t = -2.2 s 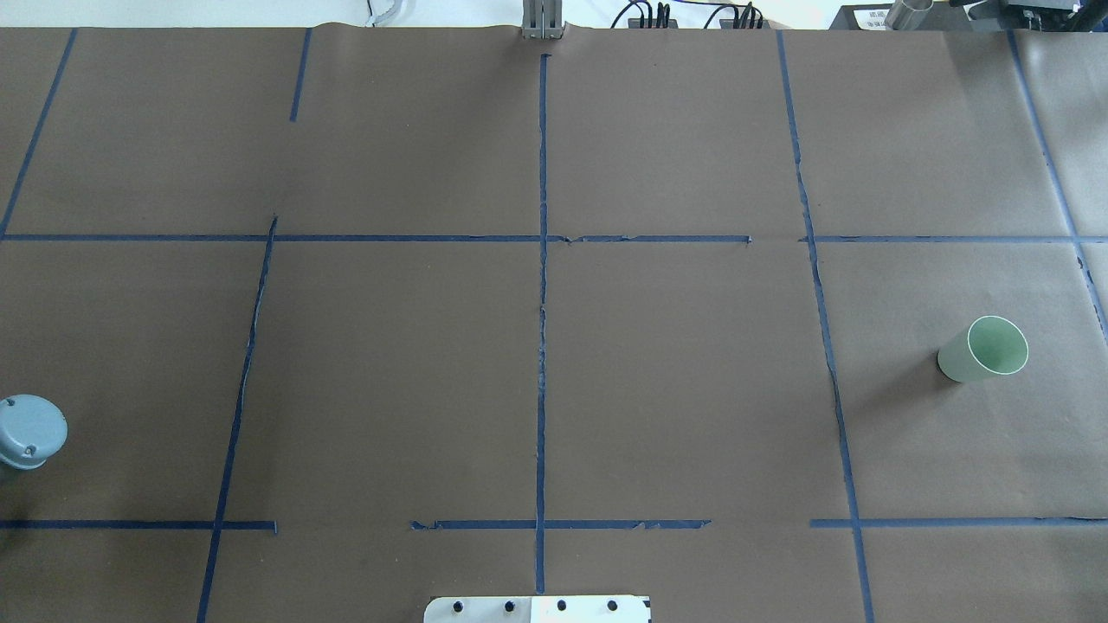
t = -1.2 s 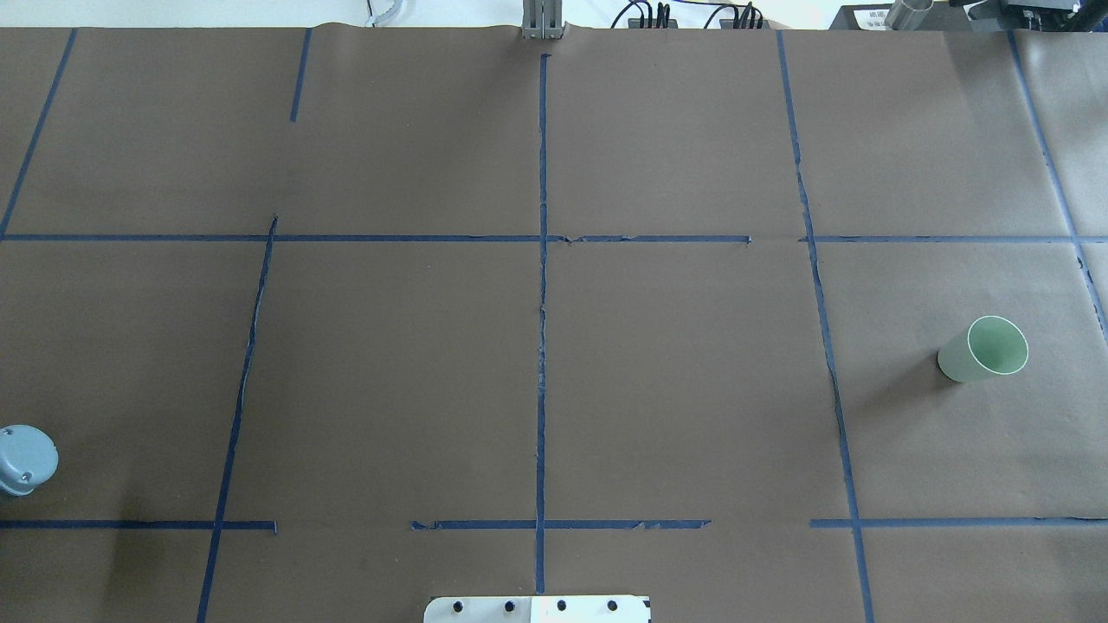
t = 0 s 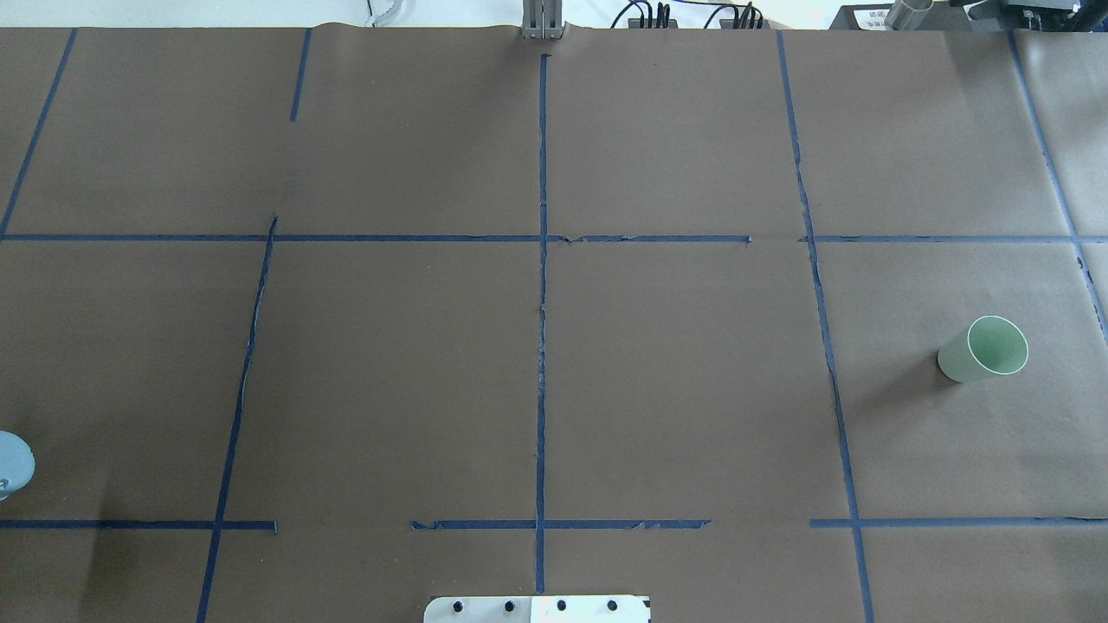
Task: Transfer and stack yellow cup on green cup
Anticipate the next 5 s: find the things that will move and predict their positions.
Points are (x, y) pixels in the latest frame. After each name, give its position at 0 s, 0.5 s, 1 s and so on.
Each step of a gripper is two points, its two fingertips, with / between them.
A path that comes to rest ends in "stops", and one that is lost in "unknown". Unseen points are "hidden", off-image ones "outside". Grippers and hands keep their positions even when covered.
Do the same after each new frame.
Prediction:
yellow cup: hidden hidden hidden hidden (76, 173) (155, 147) (217, 169) (257, 189) (310, 198) (411, 231) (481, 261)
robot's left gripper: outside outside outside outside (55, 196)/(104, 179) (132, 158)/(184, 150) (199, 180)/(248, 180) (249, 200)/(295, 209) (326, 217)/(367, 239) (404, 244)/(440, 274) (479, 260)/(517, 292)
robot's right gripper: outside outside outside outside outside outside outside outside outside (1080, 281)/outside (903, 228)/(958, 232)

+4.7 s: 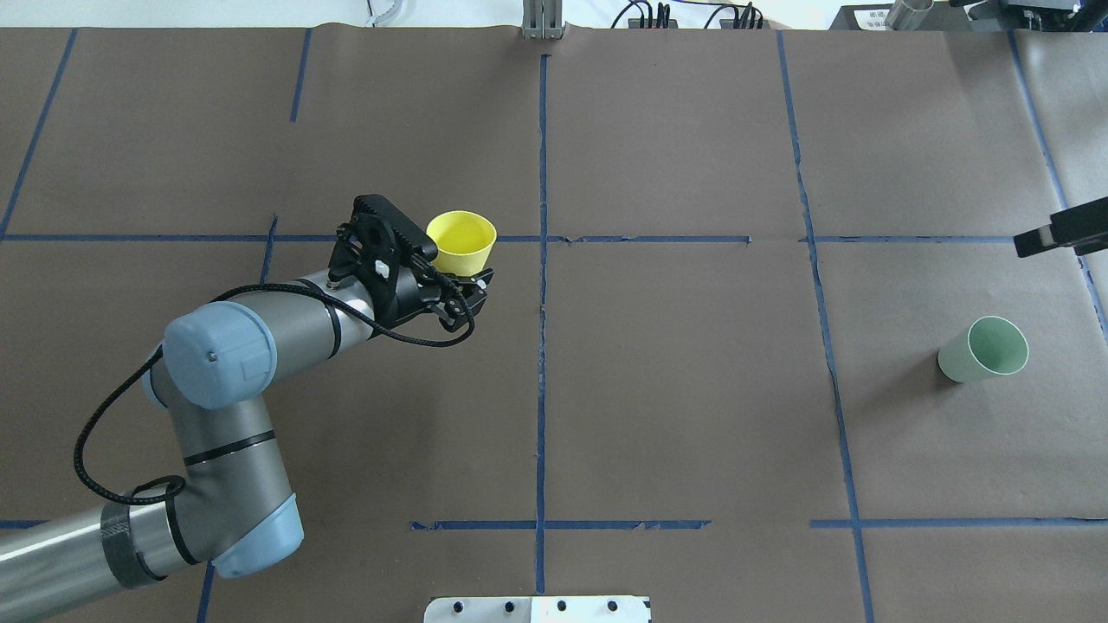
yellow cup: (459, 247) (500, 271) (510, 299) (511, 311) (530, 320) (541, 324) (545, 325) (549, 326) (552, 327) (557, 323) (560, 315)
robot's left gripper: (447, 249)/(483, 280) (492, 271)/(530, 303) (500, 292)/(540, 322) (499, 302)/(541, 332) (517, 306)/(557, 339) (527, 309)/(566, 344) (530, 308)/(570, 343) (536, 310)/(576, 345) (541, 311)/(581, 346) (540, 310)/(583, 347) (529, 307)/(587, 357)
robot's right gripper: (1004, 252)/(1053, 250) (827, 216)/(885, 227) (682, 206)/(746, 229) (602, 230)/(672, 256) (555, 263)/(628, 288) (541, 307)/(615, 327) (542, 322)/(616, 340) (543, 325)/(613, 341) (555, 332)/(593, 341) (572, 332)/(576, 333) (572, 330)/(575, 331)

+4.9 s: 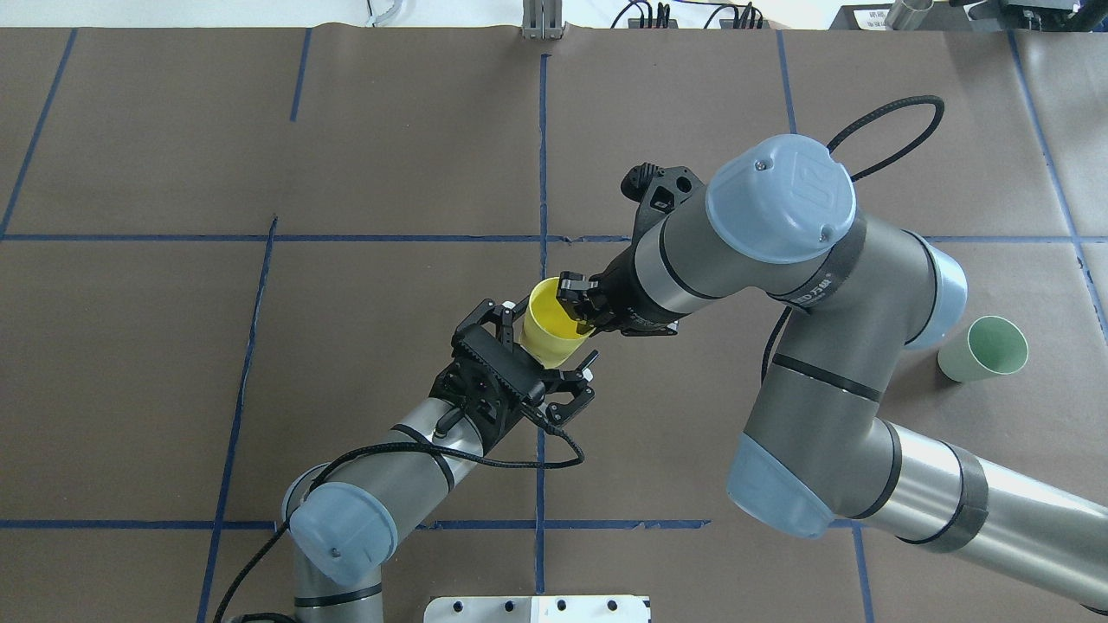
yellow cup: (557, 322) (571, 291) (627, 263) (724, 250) (844, 247) (941, 252) (974, 279) (1007, 307) (1016, 324) (1006, 335) (997, 345)
robot's left gripper: (529, 307)/(587, 357) (529, 306)/(587, 357) (528, 305)/(586, 355) (533, 302)/(592, 351) (549, 309)/(613, 353) (556, 324)/(623, 359) (548, 333)/(616, 361) (543, 336)/(610, 364) (541, 337)/(608, 365) (540, 336)/(607, 364) (530, 339)/(596, 364)
robot's right gripper: (572, 331)/(575, 332) (584, 306)/(588, 307) (640, 277)/(644, 279) (749, 233)/(752, 235) (866, 238)/(869, 240) (971, 271)/(974, 272) (1011, 316)/(1015, 317) (1027, 324)/(1030, 325) (1030, 326)/(1033, 327) (1019, 323)/(1057, 338) (1026, 306)/(1097, 328)

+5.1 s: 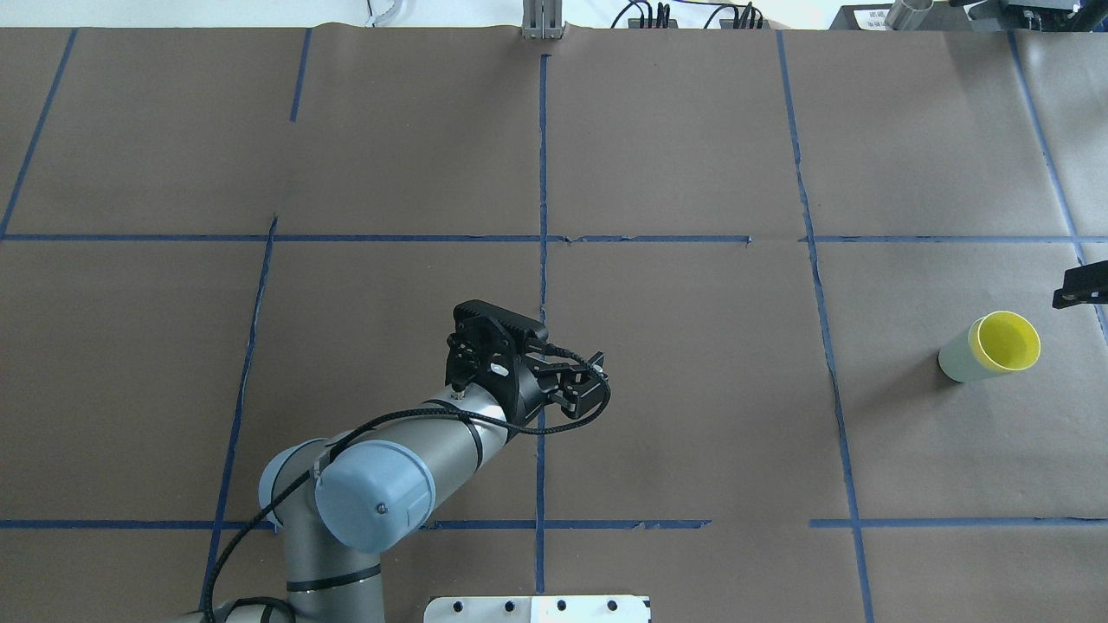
robot's left gripper: (528, 338)/(592, 362) (471, 319)/(535, 333) (314, 270)/(377, 285) (74, 229)/(131, 254) outside outside outside outside outside outside outside
robot's right gripper: (1031, 303)/(1103, 324) (1086, 290)/outside outside outside outside outside outside outside outside outside outside

